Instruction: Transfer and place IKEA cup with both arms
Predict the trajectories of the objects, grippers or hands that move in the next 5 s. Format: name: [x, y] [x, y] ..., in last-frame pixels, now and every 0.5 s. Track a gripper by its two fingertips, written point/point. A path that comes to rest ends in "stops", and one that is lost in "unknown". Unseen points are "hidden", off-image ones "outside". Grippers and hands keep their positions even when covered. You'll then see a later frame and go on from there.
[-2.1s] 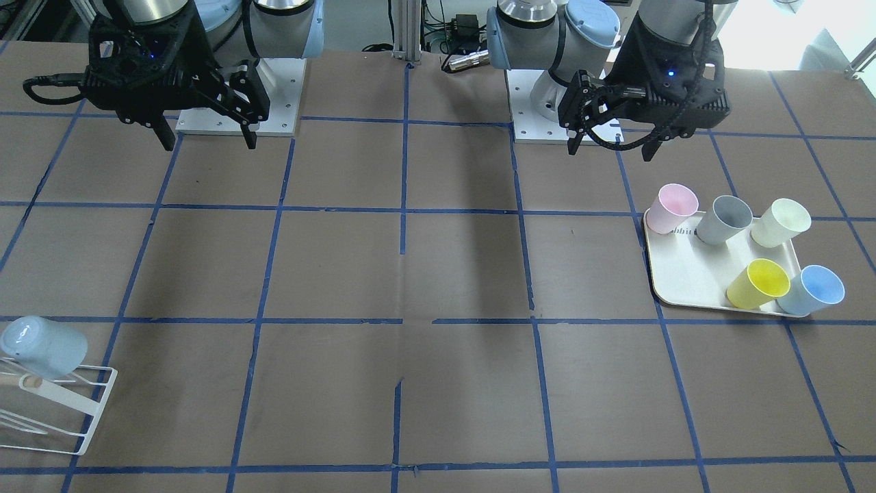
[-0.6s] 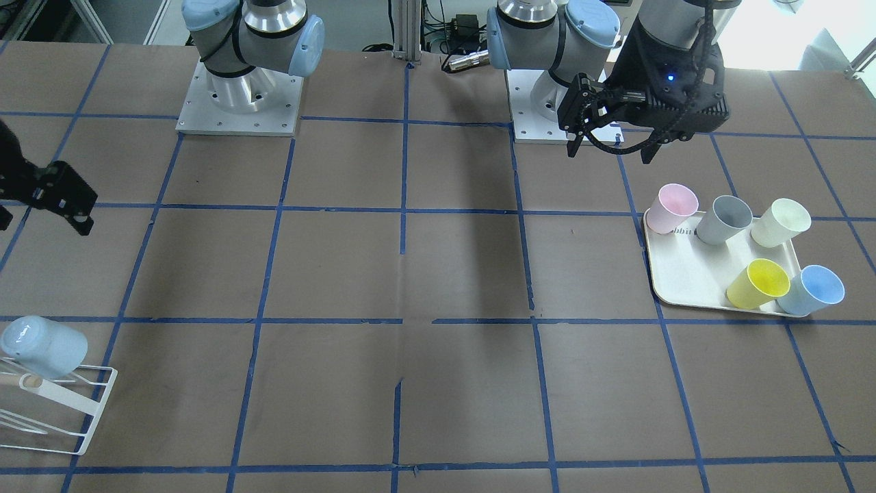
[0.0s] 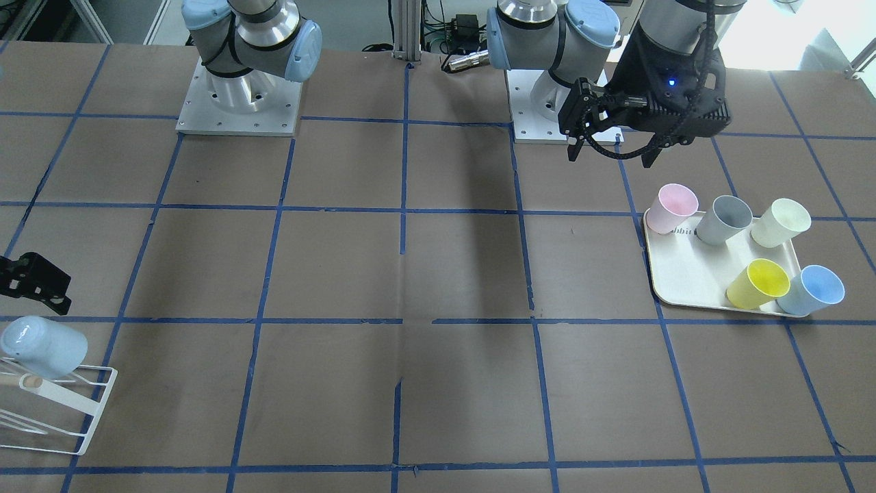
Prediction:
light blue cup: [44, 346] [44, 346] [44, 346] [44, 346] [44, 346] [37, 342] [25, 335] [19, 325] [74, 285] [130, 245] [186, 205]
robot's left gripper: [640, 164]/[573, 158] [641, 162]/[574, 157] [641, 163]/[574, 157] [641, 163]/[574, 157] [641, 163]/[574, 157] [641, 163]/[574, 157] [641, 163]/[574, 157] [641, 163]/[574, 157] [643, 163]/[577, 157] [640, 164]/[587, 150] [594, 175]/[563, 151]
robot's right gripper: [63, 303]/outside [54, 322]/outside [55, 325]/outside [64, 330]/[1, 334] [68, 337]/[5, 341] [66, 340]/[10, 344] [54, 343]/[9, 346] [26, 312]/outside [49, 250]/[1, 256] [132, 220]/[101, 232] [184, 190]/[169, 212]

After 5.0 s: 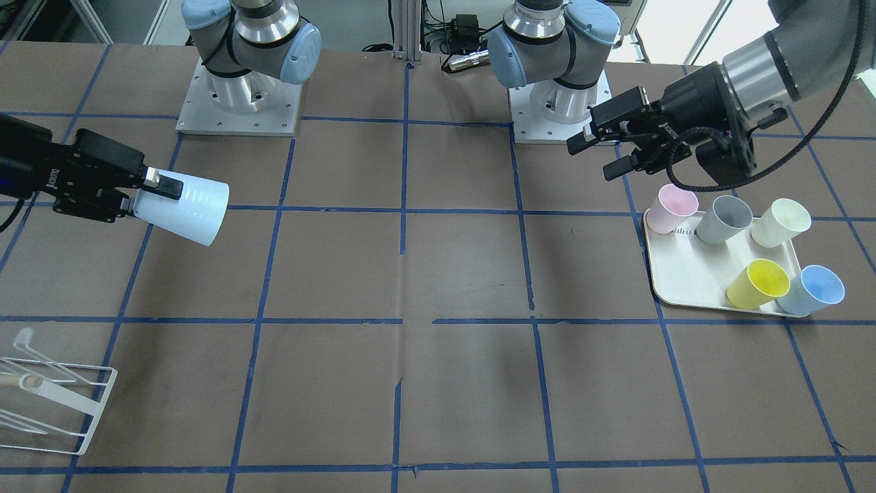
light blue cup: [183, 207] [235, 164] [285, 123] [314, 97] [343, 71] [348, 67] [347, 67] [346, 69] [345, 70] [364, 83] [410, 111]
robot's left gripper: [599, 174]/[566, 150] [510, 185]/[498, 158] [447, 174]/[446, 148] [409, 151]/[411, 129] [391, 126]/[399, 97] [374, 112]/[377, 80] [359, 98]/[359, 70] [357, 92]/[357, 83] [361, 89]/[361, 86] [373, 90]/[374, 88] [440, 132]/[440, 131]
robot's right gripper: [182, 192]/[167, 213] [217, 156]/[213, 187] [299, 81]/[292, 123] [336, 43]/[327, 91] [341, 42]/[331, 89] [341, 42]/[332, 90] [342, 41]/[332, 89] [343, 45]/[333, 91] [343, 43]/[333, 93] [331, 37]/[318, 104] [306, 57]/[287, 118]

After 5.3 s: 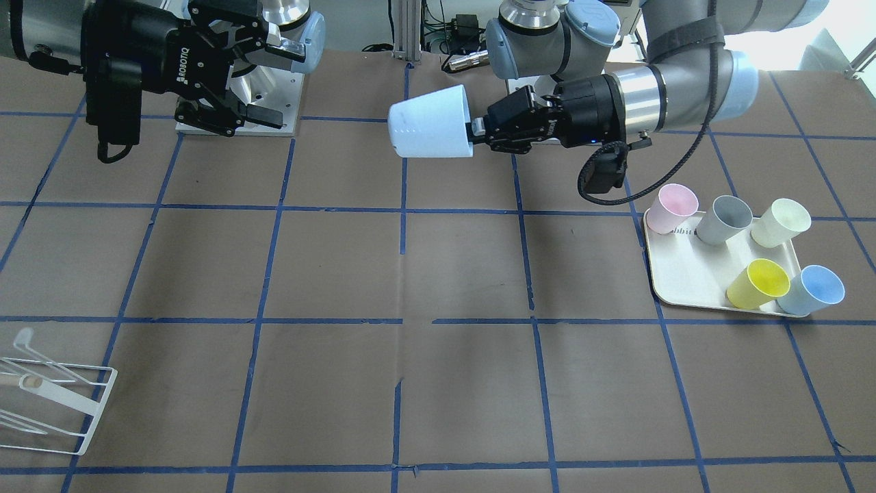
light blue cup: [433, 125] [541, 186] [650, 247] [690, 273] [700, 283] [695, 280] [690, 278] stops
robot's left gripper: [494, 168]/[494, 168] [592, 216]/[591, 216] [681, 254]/[679, 254] [723, 285]/[721, 285] [724, 288]/[722, 287] [718, 286]/[716, 285] [714, 283]/[712, 282] [715, 283]/[702, 279] [733, 272]/[692, 259] [710, 254]/[655, 245] [624, 190]/[559, 190]
robot's right gripper: [295, 74]/[266, 126] [245, 113]/[197, 144] [210, 149]/[145, 160] [270, 174]/[200, 175] [274, 190]/[200, 192] [275, 189]/[201, 191] [274, 167]/[202, 169] stops

